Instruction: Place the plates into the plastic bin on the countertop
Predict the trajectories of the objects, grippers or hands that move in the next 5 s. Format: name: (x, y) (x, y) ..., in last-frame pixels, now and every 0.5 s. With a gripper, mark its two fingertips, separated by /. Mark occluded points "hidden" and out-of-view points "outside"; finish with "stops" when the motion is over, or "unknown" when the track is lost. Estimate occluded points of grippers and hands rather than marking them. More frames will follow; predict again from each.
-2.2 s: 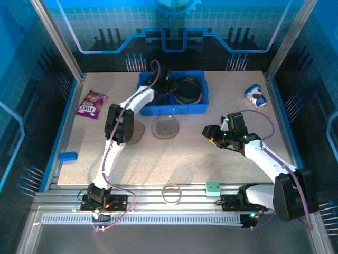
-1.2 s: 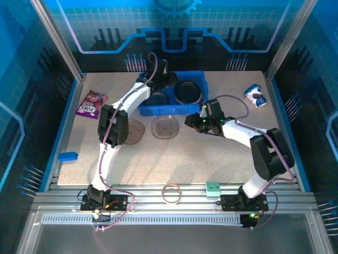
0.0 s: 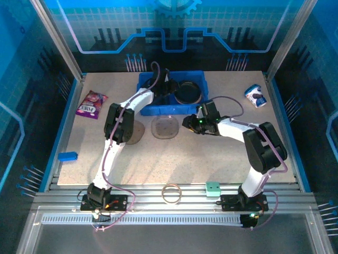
clear square plate: (165, 127) (165, 127) (165, 127) (166, 127) (167, 126) (165, 126) (163, 125) (160, 114) (155, 95) (155, 91) (157, 92)
robot's left gripper: (175, 88)/(177, 87) (170, 86)/(178, 83) (163, 85)/(172, 81) (153, 104)/(161, 101) (146, 123)/(154, 120) (150, 124)/(151, 124) (150, 125)/(150, 125) (140, 125)/(154, 120) (133, 132)/(147, 127) (123, 135)/(137, 129) (121, 136)/(134, 129)
robot's right gripper: (183, 125)/(187, 127) (178, 128)/(181, 130) (175, 129)/(177, 130) (179, 132)/(179, 132) (181, 129)/(181, 129) (179, 128)/(179, 128) (174, 122)/(178, 124) (174, 114)/(174, 114) (165, 92)/(165, 92) (165, 93)/(165, 93) (167, 90)/(167, 90)

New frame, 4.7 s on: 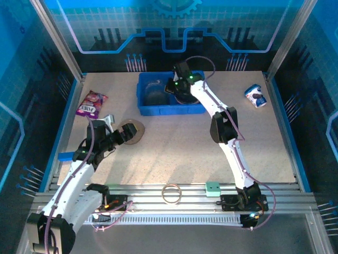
clear square plate: (156, 93) (157, 94) (156, 99) stops
brown translucent plate: (130, 132) (130, 132) (130, 132) (130, 132) (130, 132) (130, 132) (131, 131) (134, 131) (142, 132) (159, 131) (161, 129)
robot's left gripper: (121, 135)/(135, 128) (121, 137)/(134, 129) (121, 138)/(134, 130) (120, 138)/(133, 130) (116, 136)/(128, 128) (114, 138)/(120, 132) (117, 138)/(121, 135) (121, 136)/(121, 136) (128, 137)/(128, 137) (145, 132)/(145, 132) (147, 131)/(147, 131)
robot's right gripper: (166, 91)/(166, 91) (167, 92)/(168, 92) (166, 92)/(171, 93) (167, 87)/(172, 88) (168, 103)/(174, 103) (175, 122)/(180, 122) (175, 121)/(180, 122) (175, 121)/(180, 122) (171, 119)/(178, 118) (169, 124)/(176, 123) (172, 128)/(176, 127)

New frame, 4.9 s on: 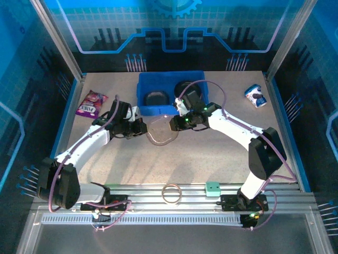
brown translucent plate: (162, 130) (161, 126) (160, 120) (158, 110) (156, 101) stops
robot's left gripper: (147, 131)/(147, 131) (147, 131)/(147, 131) (134, 130)/(148, 125) (135, 130)/(149, 125) (132, 129)/(146, 123) (132, 132)/(146, 126) (133, 132)/(147, 126) (133, 133)/(147, 126) (132, 132)/(146, 126) (130, 126)/(144, 119) (125, 114)/(142, 112)
robot's right gripper: (172, 127)/(175, 127) (174, 126)/(174, 126) (171, 108)/(171, 108) (166, 88)/(166, 88) (166, 95)/(166, 95) (164, 96)/(169, 98) (165, 93)/(174, 95) (165, 94)/(169, 95) (164, 98)/(167, 99) (168, 82)/(172, 83) (194, 107)/(212, 107)

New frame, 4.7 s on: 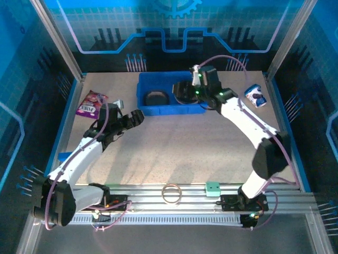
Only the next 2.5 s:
robot's left gripper: (126, 121)/(141, 115) (125, 113)/(143, 113) (99, 121)/(118, 118) (105, 121)/(123, 119) stops
robot's right gripper: (175, 89)/(188, 90) (204, 118)/(224, 117) (210, 124)/(229, 123) (225, 120)/(244, 120) (220, 119)/(239, 117) (219, 119)/(237, 117)

